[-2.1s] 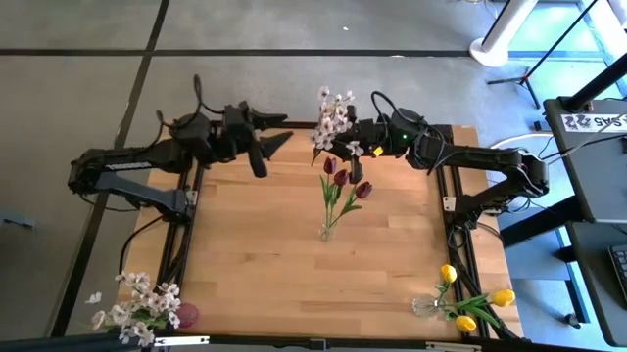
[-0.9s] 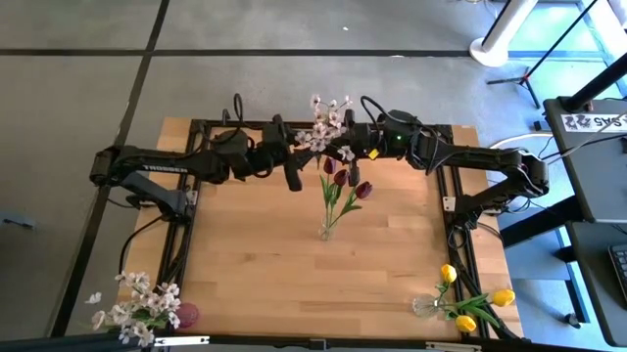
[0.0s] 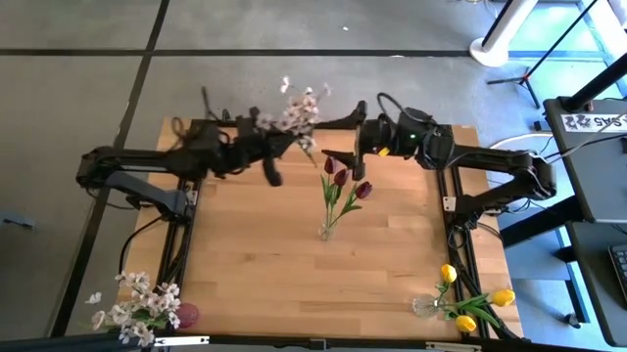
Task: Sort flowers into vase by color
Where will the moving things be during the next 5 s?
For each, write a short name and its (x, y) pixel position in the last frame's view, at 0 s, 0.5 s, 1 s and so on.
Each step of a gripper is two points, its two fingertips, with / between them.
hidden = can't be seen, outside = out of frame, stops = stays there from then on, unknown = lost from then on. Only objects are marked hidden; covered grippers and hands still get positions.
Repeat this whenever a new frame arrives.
pale pink blossom sprig: (299, 119) (211, 176) (192, 241) (174, 305) (160, 308) (145, 309) (146, 312) (152, 312) (156, 309) (167, 300) (162, 300)
robot's left gripper: (304, 129)/(304, 130) (224, 187)/(223, 187) (222, 264)/(222, 264) (176, 303)/(176, 303) (158, 315)/(158, 315) (151, 313)/(151, 313) (150, 315)/(150, 315) (164, 316)/(164, 316) (169, 310)/(168, 311) (182, 300)/(178, 302) (176, 296)/(165, 301)
robot's right gripper: (320, 149)/(322, 125) (337, 147)/(339, 120) (337, 187)/(335, 160) (338, 179)/(345, 156) (340, 173)/(350, 152) (340, 172)/(350, 151) (340, 172)/(350, 153) (341, 171)/(351, 152) (341, 177)/(352, 159) stops

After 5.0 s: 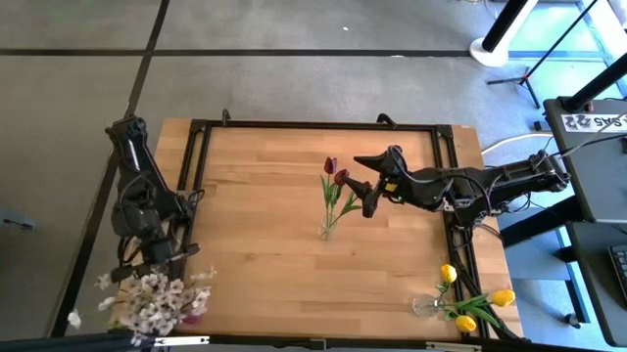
robot's left gripper: (176, 296)/(165, 301) (195, 265)/(185, 273) (203, 238)/(195, 246) (203, 184)/(198, 192) (227, 192)/(225, 199) (255, 184)/(256, 188) (247, 167)/(247, 167) (249, 183)/(249, 183) (246, 194)/(246, 195) (248, 199)/(248, 200) (248, 199)/(248, 200)
robot's right gripper: (342, 176)/(354, 158) (342, 177)/(354, 157) (341, 171)/(353, 149) (341, 172)/(352, 149) (330, 143)/(338, 127) (360, 121)/(361, 120) (398, 149)/(399, 147) (406, 164)/(407, 161) (398, 194)/(398, 191) (389, 196)/(389, 194) (388, 199)/(388, 196)

